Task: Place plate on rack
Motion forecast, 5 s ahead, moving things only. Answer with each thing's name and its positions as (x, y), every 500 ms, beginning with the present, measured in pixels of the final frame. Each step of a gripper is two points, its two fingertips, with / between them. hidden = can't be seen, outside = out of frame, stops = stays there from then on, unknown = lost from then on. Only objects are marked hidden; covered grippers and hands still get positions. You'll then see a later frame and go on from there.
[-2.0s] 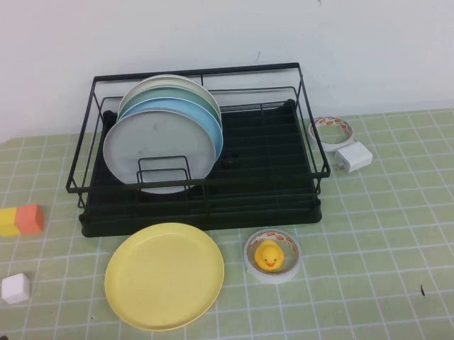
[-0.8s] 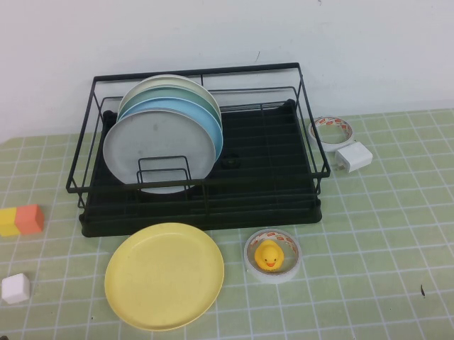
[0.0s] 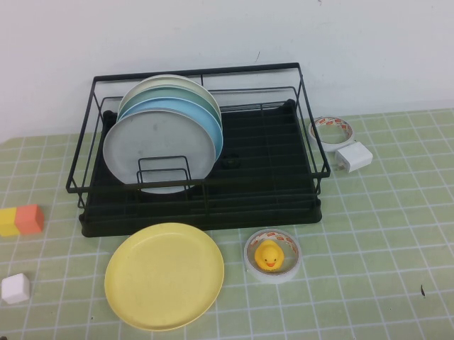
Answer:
yellow plate: (164, 276) (164, 276) (164, 276) (164, 276) (164, 276) (164, 276) (164, 276) (164, 276) (162, 280) (158, 290) (146, 285)
robot's left gripper: outside outside outside outside outside (11, 323)/(11, 323) (13, 313)/(13, 313) (12, 312)/(12, 312) (9, 309)/(10, 309) (10, 309)/(10, 309) outside
robot's right gripper: outside outside outside outside outside (419, 283)/(419, 283) (285, 293)/(285, 293) (223, 269)/(241, 268) (210, 278)/(229, 279) (214, 279)/(216, 279) (206, 258)/(207, 258)

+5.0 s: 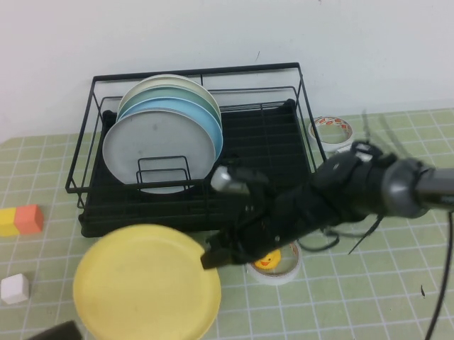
yellow plate: (147, 285) (133, 280) (109, 276) (72, 263) (29, 190) (118, 147) (156, 127) (158, 151) (163, 161) stops
robot's left gripper: outside (48, 338)/(74, 321) (44, 305)/(49, 303) outside/(5, 263) outside (91, 110)/(97, 117) (149, 104)/(152, 111) (161, 119)/(164, 126) (146, 85)/(159, 114) outside (139, 241)/(140, 241)
robot's right gripper: (207, 263)/(207, 263) (202, 220)/(202, 219) (180, 229)/(181, 228) (172, 217)/(183, 199) (290, 156)/(291, 154) (376, 202)/(376, 202) (398, 219)/(398, 218) (401, 218)/(401, 217) (419, 218)/(420, 218) outside outside

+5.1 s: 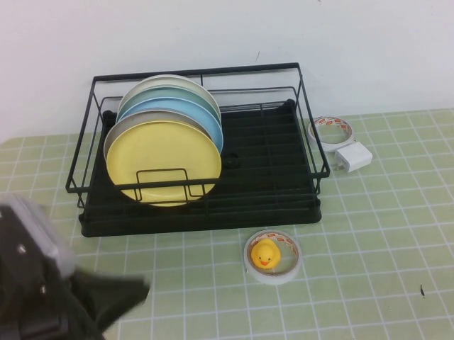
robot's left gripper: (144, 293)/(144, 293) (70, 304)/(70, 304) (25, 304)/(25, 304) (14, 288)/(15, 288) outside outside outside outside stops

